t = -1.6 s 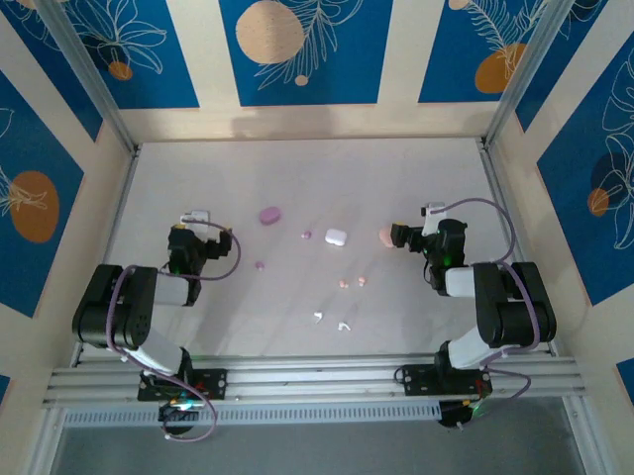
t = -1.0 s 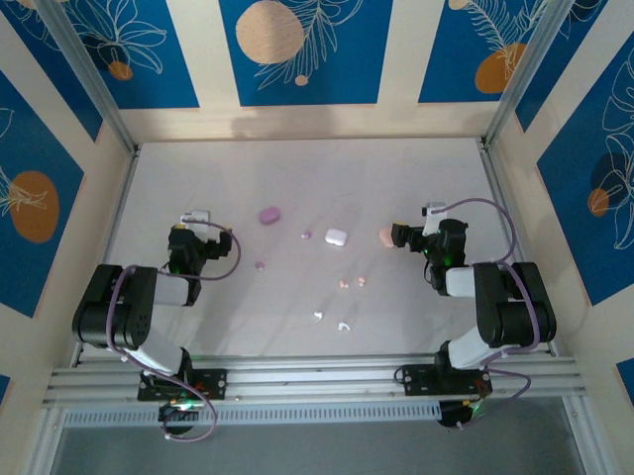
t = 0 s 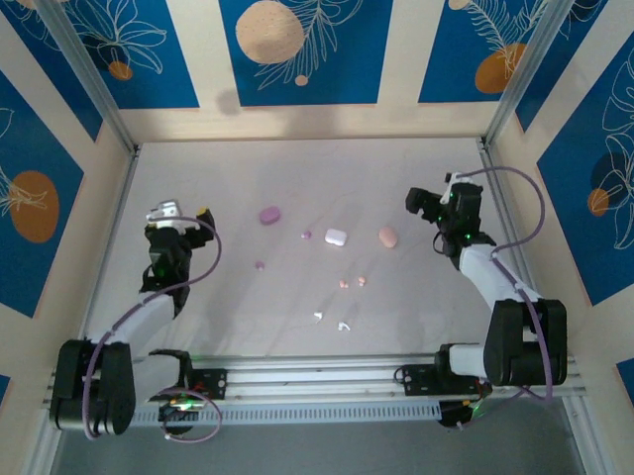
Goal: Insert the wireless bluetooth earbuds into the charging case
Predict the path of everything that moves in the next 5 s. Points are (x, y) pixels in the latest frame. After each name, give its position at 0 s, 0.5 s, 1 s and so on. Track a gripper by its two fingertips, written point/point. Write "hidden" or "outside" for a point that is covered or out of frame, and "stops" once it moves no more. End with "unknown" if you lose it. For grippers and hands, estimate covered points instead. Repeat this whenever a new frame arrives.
pink charging case: (387, 237) (387, 238) (387, 238) (386, 238) (383, 240) (379, 236) (355, 224) (344, 237) (333, 249) stops
robot's left gripper: (165, 218)/(200, 210) (203, 239)/(226, 225) (239, 253)/(262, 246) (239, 256)/(263, 251) (236, 257)/(262, 253) (237, 256)/(261, 251) (265, 239)/(283, 239) (310, 243)/(325, 250) (327, 250)/(339, 256) (333, 250)/(339, 252) (321, 244)/(326, 244)
robot's right gripper: (416, 193)/(448, 202) (397, 215)/(417, 227) (378, 217)/(399, 224) (370, 235)/(392, 235) (372, 240)/(392, 238) (375, 240)/(387, 238) (349, 230)/(359, 221) (333, 257)/(339, 242) (330, 259)/(334, 243) (330, 260)/(335, 244) (337, 260)/(343, 240)

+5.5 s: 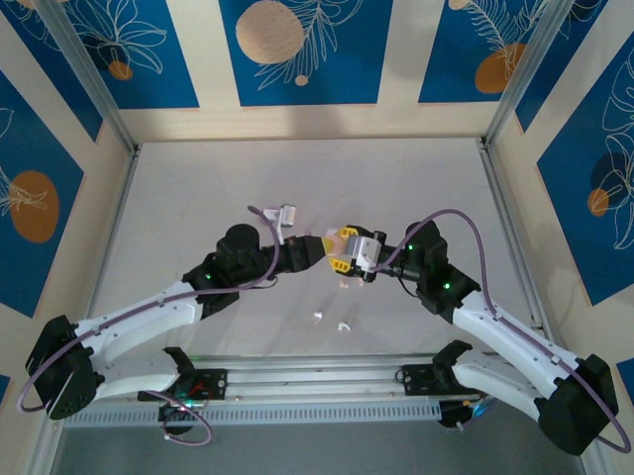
robot's left gripper: (328, 244)/(331, 243) (327, 243)/(330, 242) (326, 243)/(332, 242) (315, 232)/(327, 253) (329, 240)/(336, 267) (329, 239)/(336, 261) (330, 238)/(335, 256) (330, 238)/(336, 256) (331, 242)/(335, 255) (335, 243)/(338, 256) (334, 247)/(337, 259)
robot's right gripper: (330, 257)/(335, 235) (333, 254)/(339, 234) (336, 252)/(339, 237) (335, 249)/(336, 237) (337, 252)/(337, 240) (341, 252)/(341, 238) (340, 252)/(339, 238) (339, 252)/(339, 238) (339, 253)/(338, 240) (345, 243)/(345, 225) (341, 232)/(343, 217)

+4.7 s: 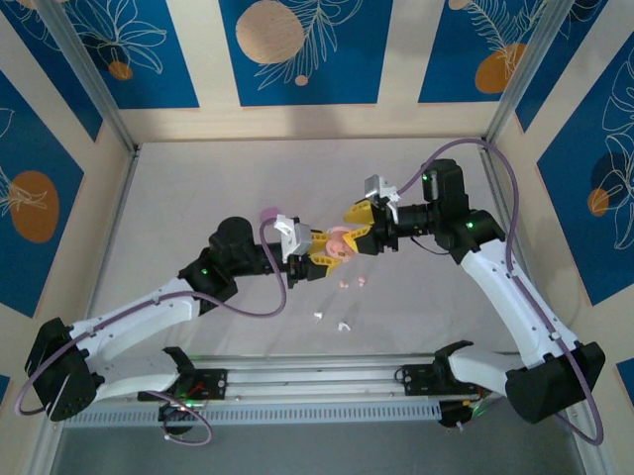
pink charging case: (340, 243) (336, 241) (328, 237) (320, 232) (314, 229) (314, 231) (313, 232) (304, 230) stops
robot's left gripper: (337, 247)/(339, 259) (332, 245)/(335, 257) (324, 238)/(329, 248) (317, 233)/(322, 243) (310, 232)/(315, 243) (310, 234)/(316, 245) (311, 235)/(316, 246) (300, 233)/(306, 243) stops
robot's right gripper: (343, 237)/(344, 220) (341, 232)/(344, 216) (365, 201)/(377, 192) (372, 230)/(380, 233) (363, 274)/(372, 277) (360, 276)/(369, 278) (356, 273)/(366, 274) (338, 277)/(348, 276) (337, 281)/(346, 279) stops

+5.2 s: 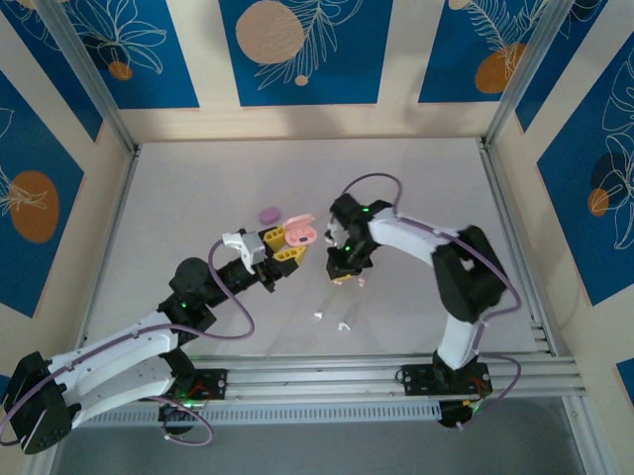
pink charging case: (300, 231) (298, 230) (297, 230) (299, 230) (308, 233) (320, 232) (328, 232) (329, 231) (329, 231) (329, 231) (324, 228)
pink earbud: (338, 282) (331, 262) (327, 249) (330, 245) (338, 237) (337, 237) (327, 240) (323, 237) (323, 236) (323, 236) (318, 233)
robot's left gripper: (297, 234)/(303, 244) (295, 233)/(302, 243) (292, 232)/(299, 242) (292, 233)/(300, 243) (300, 235)/(307, 245) (321, 234)/(327, 244) (326, 232)/(332, 243) stops
robot's right gripper: (334, 278)/(339, 277) (321, 244)/(322, 247) (324, 241)/(324, 244) (325, 238)/(326, 242) (331, 230)/(331, 234) (332, 234)/(332, 234) (325, 236)/(327, 236) (323, 232)/(325, 231) (321, 230)/(324, 230) (321, 230)/(326, 230) (321, 229)/(330, 229)

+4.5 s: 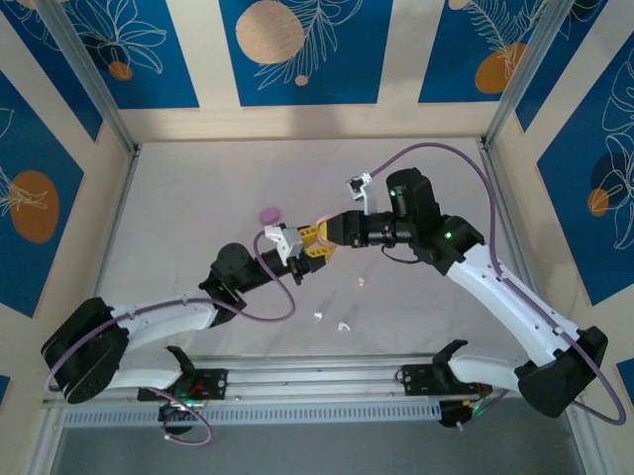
pink charging case: (329, 231) (324, 228) (319, 225) (315, 223) (315, 224) (314, 226) (314, 227) stops
pink earbud: (323, 236) (318, 233) (313, 231) (309, 230) (309, 231) (308, 232) (308, 233) stops
pink earbud: (362, 281) (362, 281) (362, 281) (362, 281) (362, 281) (362, 281) (361, 281) (358, 281) (353, 281) (349, 282) (346, 282)
robot's left gripper: (327, 234)/(332, 244) (326, 233)/(332, 243) (319, 228)/(326, 238) (310, 225)/(317, 236) (311, 229)/(318, 239) (311, 229)/(318, 240) (310, 229)/(317, 239) (310, 230)/(317, 240) stops
robot's right gripper: (321, 230)/(326, 230) (321, 229)/(330, 229) (344, 231)/(352, 227) (384, 230)/(394, 235) (370, 258)/(379, 263) (360, 271)/(369, 276) (358, 276)/(368, 279) (354, 279)/(362, 281) (348, 276)/(356, 278) (342, 274)/(351, 276) (342, 275)/(353, 275)

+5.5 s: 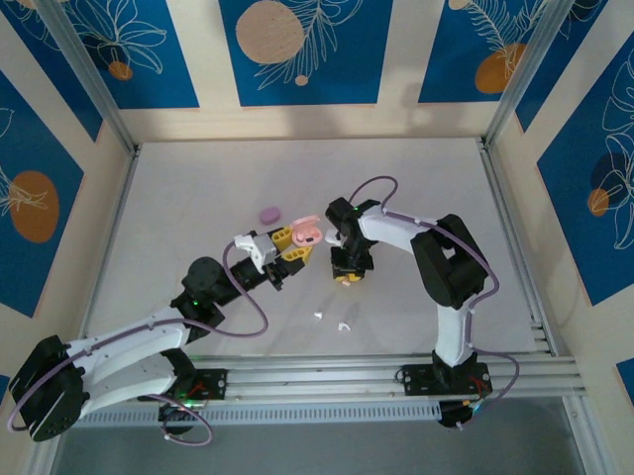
pink charging case: (306, 232) (306, 232) (309, 233) (311, 234) (314, 236) (320, 236) (326, 236) stops
pink earbud: (300, 237) (300, 237) (303, 239) (305, 240) (308, 241) (314, 241) (320, 241) stops
pink earbud: (346, 282) (346, 282) (351, 268) (356, 254) (361, 240) (351, 240) (341, 239) (337, 238) stops
robot's left gripper: (302, 234)/(309, 244) (302, 234)/(309, 244) (302, 234)/(309, 244) (302, 234)/(309, 244) (310, 238)/(316, 248) (322, 238)/(327, 249) stops
robot's right gripper: (340, 279)/(349, 279) (341, 278)/(349, 278) (343, 279)/(350, 279) (343, 277)/(349, 277) (356, 235)/(361, 236) (347, 230)/(350, 232) (340, 230)/(342, 231) (335, 232)/(338, 233) stops

